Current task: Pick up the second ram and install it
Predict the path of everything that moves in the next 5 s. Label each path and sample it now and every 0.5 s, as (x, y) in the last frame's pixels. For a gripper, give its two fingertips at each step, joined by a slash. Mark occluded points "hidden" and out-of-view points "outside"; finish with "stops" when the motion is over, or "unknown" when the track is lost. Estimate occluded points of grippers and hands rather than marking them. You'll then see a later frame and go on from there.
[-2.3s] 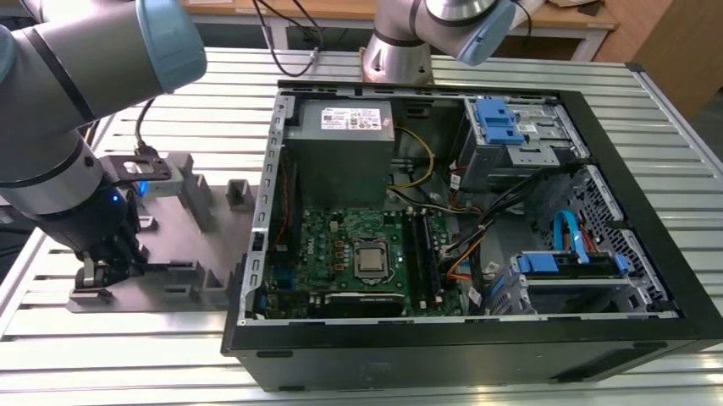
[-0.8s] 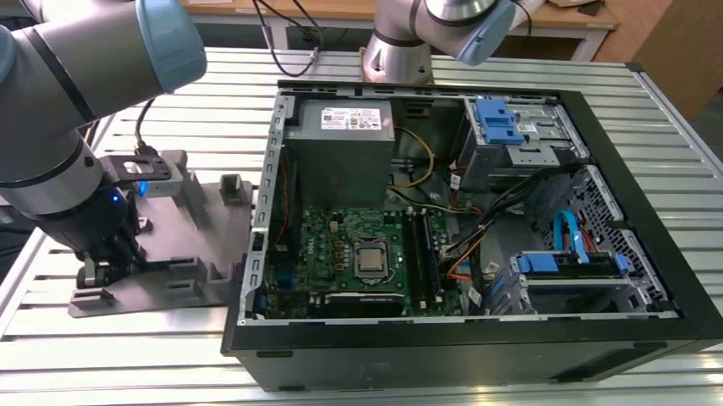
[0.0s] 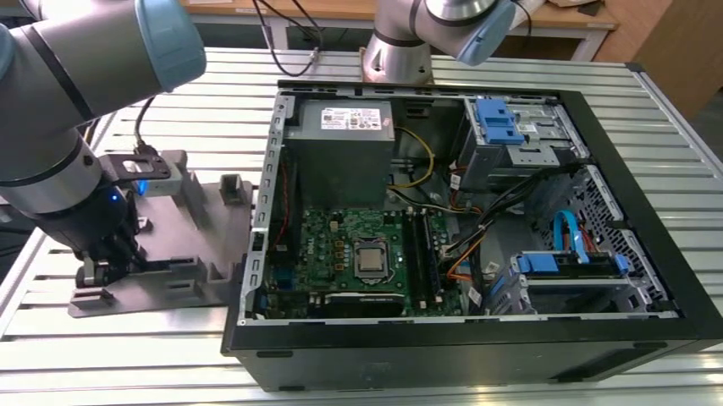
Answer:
RAM stick: (138, 270) (136, 266) (134, 263) (131, 260) (129, 257) (127, 254) (125, 252) (124, 251) (123, 249) stops
gripper: (136, 266)/(136, 267) (133, 263)/(133, 264) (131, 260)/(131, 261) (128, 258)/(128, 258) (126, 255)/(125, 256) (123, 253)/(123, 253) (121, 250)/(121, 251) (119, 248)/(119, 248) stops

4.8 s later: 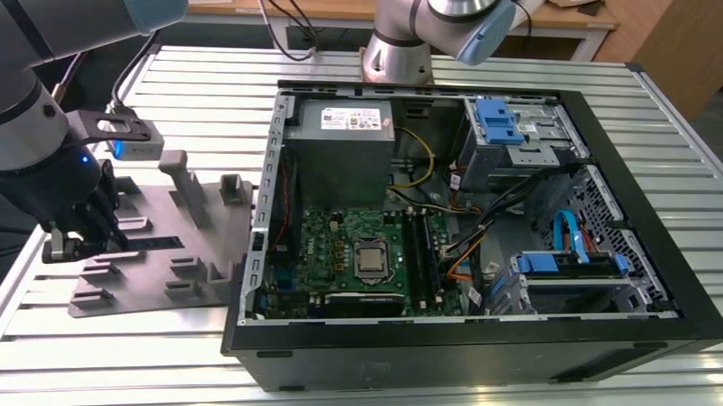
RAM stick: (121, 247) (119, 245) (118, 243) (116, 241) (115, 239) (114, 238) stops
gripper: (117, 245)/(116, 246) (115, 243)/(115, 244) (114, 241)/(114, 242) (112, 239)/(112, 239) (110, 237)/(110, 237) (108, 235)/(108, 236) stops

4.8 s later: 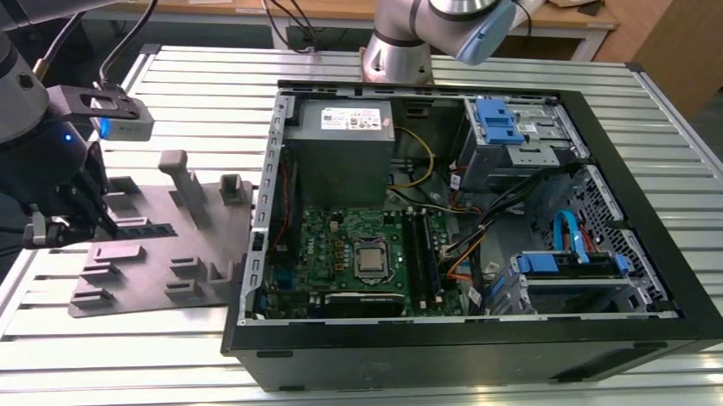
RAM stick: (112, 236) (110, 234) (108, 232) (107, 231) (105, 228) (104, 226) (102, 224) (101, 222) (99, 220) (97, 217) (96, 215)
gripper: (106, 233)/(106, 233) (105, 231)/(105, 232) (103, 229)/(103, 230) (102, 228)/(101, 228) (100, 225)/(99, 226) (98, 224)/(98, 224) (96, 222)/(96, 223) (94, 220)/(94, 221) (92, 218)/(92, 218) (91, 216)/(90, 217) (88, 212)/(87, 213)

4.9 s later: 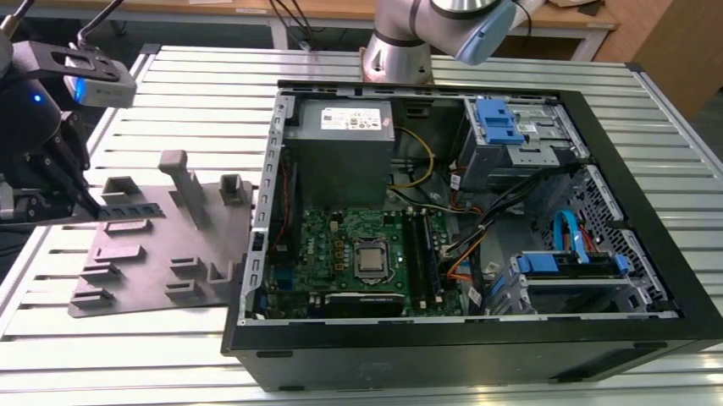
RAM stick: (96, 215) (94, 213) (92, 210) (91, 207) (89, 204) (87, 202) (84, 199) (80, 195) (75, 191) (68, 184) (62, 177)
gripper: (88, 213)/(88, 214) (85, 210)/(85, 211) (83, 207)/(83, 208) (80, 205)/(80, 206) (78, 202)/(78, 203) (76, 200)/(75, 200) (73, 197)/(73, 198) (70, 193)/(69, 194) (65, 188)/(65, 189) (60, 182)/(60, 183) (53, 174)/(53, 175)

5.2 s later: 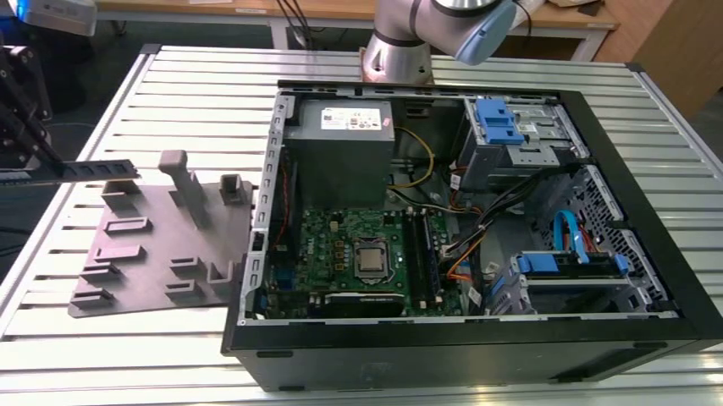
RAM stick: (60, 174) (56, 168) (52, 162) (51, 161) (51, 161) (62, 161) (81, 161) (102, 161) (124, 161) (146, 161) (166, 161)
gripper: (50, 171)/(50, 171) (43, 162)/(43, 163) (40, 158)/(39, 159) (40, 158)/(39, 159) (40, 158)/(39, 159) (49, 158)/(49, 159) (72, 158)/(72, 159) (95, 159)/(95, 160) (118, 159)/(118, 160) (141, 159)/(140, 160) (160, 160)/(160, 160)

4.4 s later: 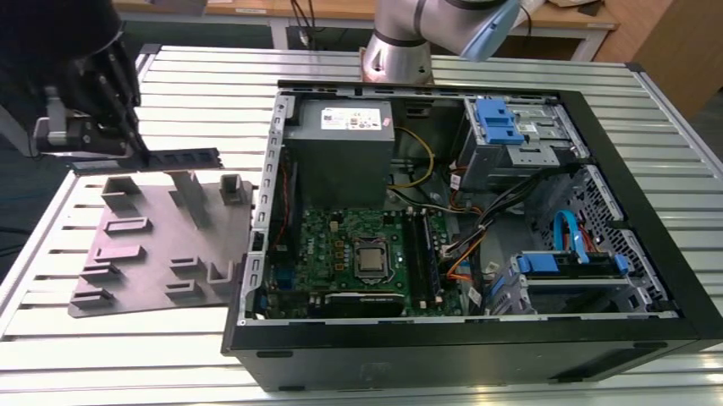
RAM stick: (142, 161) (162, 161) (181, 161) (200, 161) (218, 161) (236, 161) (250, 161) (254, 160) (258, 160) (267, 161) (275, 162)
gripper: (136, 159)/(136, 160) (157, 160)/(156, 160) (175, 160)/(175, 161) (192, 160)/(192, 161) (211, 160)/(211, 161) (231, 160)/(231, 161) (246, 160)/(246, 161) (249, 158)/(249, 159) (253, 158)/(253, 159) (263, 158)/(263, 159) (271, 159)/(270, 160)

